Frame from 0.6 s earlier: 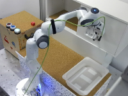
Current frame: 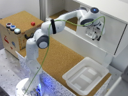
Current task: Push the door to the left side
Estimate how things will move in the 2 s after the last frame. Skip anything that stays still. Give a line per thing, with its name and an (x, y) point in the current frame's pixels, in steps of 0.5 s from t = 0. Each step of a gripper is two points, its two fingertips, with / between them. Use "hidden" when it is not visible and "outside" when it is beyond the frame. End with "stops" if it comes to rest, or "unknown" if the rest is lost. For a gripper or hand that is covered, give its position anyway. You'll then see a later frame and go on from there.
white sliding cabinet door: (99, 29) (96, 27) (93, 26) (87, 23) (86, 22)
gripper: (96, 33)/(94, 32) (95, 32)/(92, 31) (90, 29)/(88, 28) (84, 27)/(82, 26) (83, 26)/(81, 25)

